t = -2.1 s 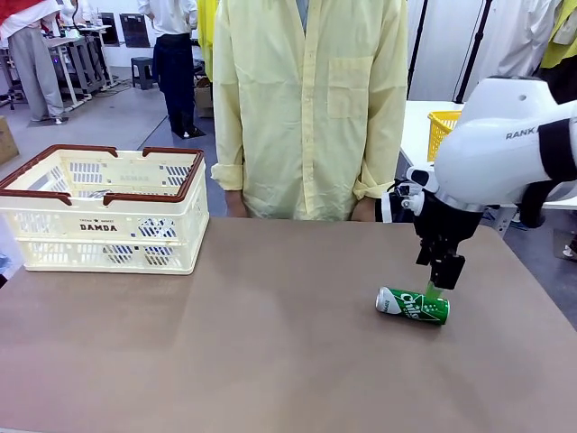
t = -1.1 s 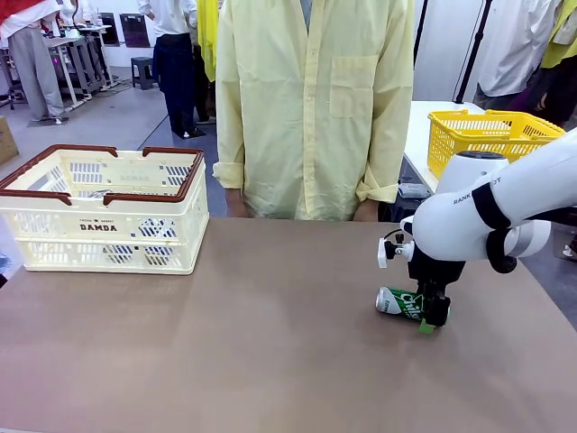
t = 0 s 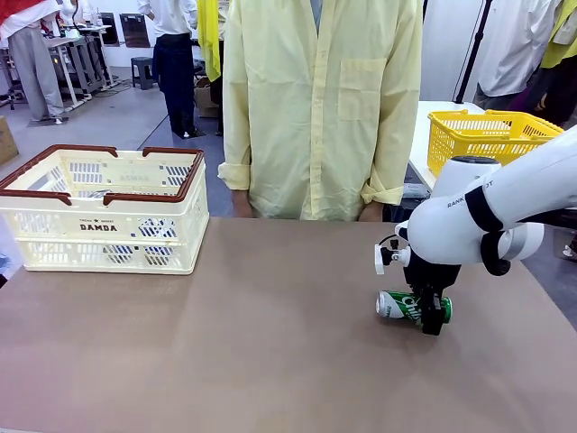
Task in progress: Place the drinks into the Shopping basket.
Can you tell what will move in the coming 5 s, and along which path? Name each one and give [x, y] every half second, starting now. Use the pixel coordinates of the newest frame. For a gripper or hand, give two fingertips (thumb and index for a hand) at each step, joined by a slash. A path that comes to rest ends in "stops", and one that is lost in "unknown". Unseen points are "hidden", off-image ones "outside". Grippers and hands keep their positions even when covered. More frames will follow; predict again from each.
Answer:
green soda can: [414, 308] [416, 294] [419, 278] [359, 253] [284, 266] [246, 284] [242, 286] [252, 294] [250, 300] stops
hand on the left: [253, 223]/[248, 235] [259, 221]/[252, 233] [263, 219]/[257, 230] [266, 216]/[259, 227] [271, 218]/[264, 230] [279, 221]/[273, 232] [285, 221]/[279, 233] [288, 221]/[282, 233] [287, 221]/[281, 233] [281, 221]/[275, 233] [271, 221]/[265, 233]
hand on the right: [358, 228]/[363, 240] [361, 228]/[367, 240] [363, 227]/[369, 239] [366, 228]/[372, 240] [375, 228]/[380, 240] [386, 228]/[391, 240] [393, 229]/[399, 240] [398, 229]/[404, 241] [397, 229]/[403, 241] [391, 229]/[397, 241] [382, 229]/[387, 241]
robot's right gripper: [417, 319]/[420, 333] [416, 310]/[417, 322] [417, 296]/[413, 306] [369, 278]/[360, 282] [261, 274]/[244, 267] [244, 309]/[225, 306] [247, 315]/[228, 312] [259, 317]/[240, 316] [266, 315]/[232, 314] [270, 314]/[229, 312] [270, 313]/[229, 311]

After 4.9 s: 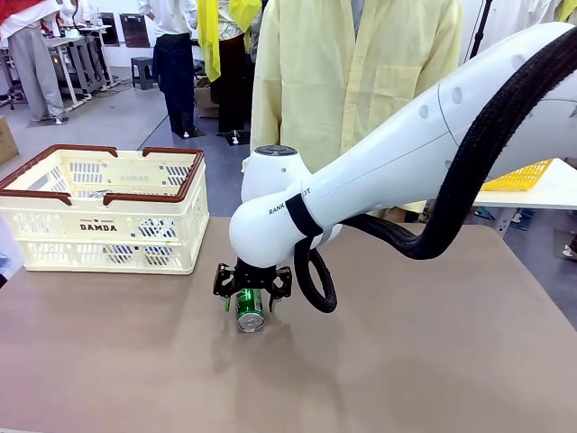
green soda can: [250, 300] [250, 300] [253, 300] [258, 300] [262, 300] stops
hand on the left: [273, 221]/[267, 233] [265, 220]/[259, 232] [257, 220]/[251, 232] [253, 220]/[247, 232] [256, 221]/[250, 233] stops
hand on the right: [383, 229]/[389, 241] [376, 229]/[382, 241] [371, 229]/[376, 241] [366, 228]/[372, 240] stops
robot's left gripper: outside outside outside outside outside outside outside [80, 118]/[56, 161] [227, 173]/[183, 194] [227, 173]/[183, 194] [248, 178]/[202, 193]
robot's right gripper: [270, 313]/[229, 312] [277, 297]/[235, 294] [323, 271]/[279, 253] [426, 249]/[413, 192] [548, 241]/[575, 179] [551, 269]/[575, 211] [552, 265]/outside stops

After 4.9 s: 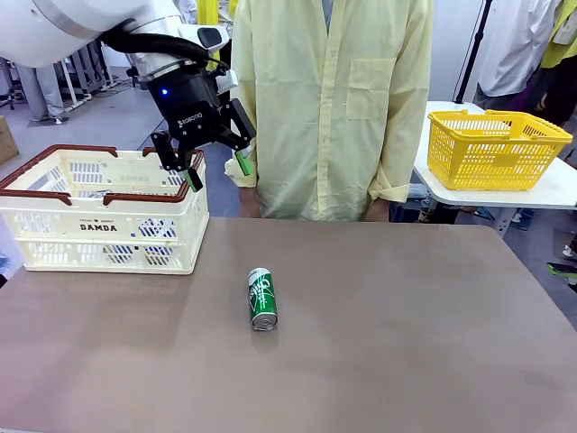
green soda can: [262, 300] [262, 300] [262, 300] [262, 300] [262, 300] [262, 300] [264, 286] [265, 268] [261, 251] [248, 233] [184, 163]
robot's left gripper: [248, 178]/[202, 193] [259, 232]/[207, 245] [276, 259]/[229, 275] [285, 296]/[243, 303] [285, 303]/[243, 304] [282, 305]/[241, 306] [275, 305]/[251, 304] [277, 300]/[252, 300] [279, 245]/[249, 241] [267, 246]/[237, 241] [202, 143]/[175, 146]

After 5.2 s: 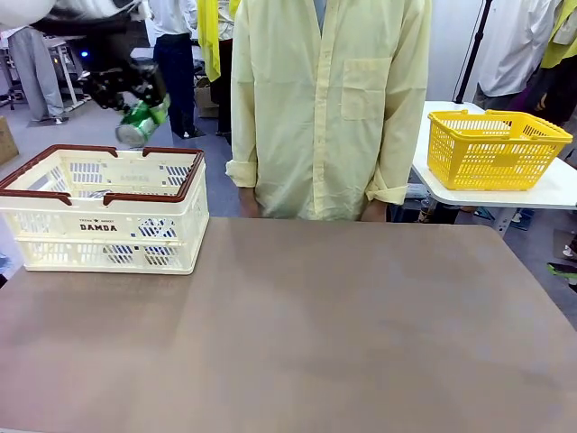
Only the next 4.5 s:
green soda can: [144, 120] [126, 149] [130, 158] [136, 179] [142, 208] [146, 226] stops
robot's left gripper: [161, 127]/[137, 129] [139, 160]/[116, 163] [145, 162]/[122, 163] [153, 186]/[132, 187] [159, 215]/[139, 215] [164, 223]/[141, 224] [167, 215]/[134, 215] [149, 163]/[114, 168] [42, 97]/[24, 125] outside

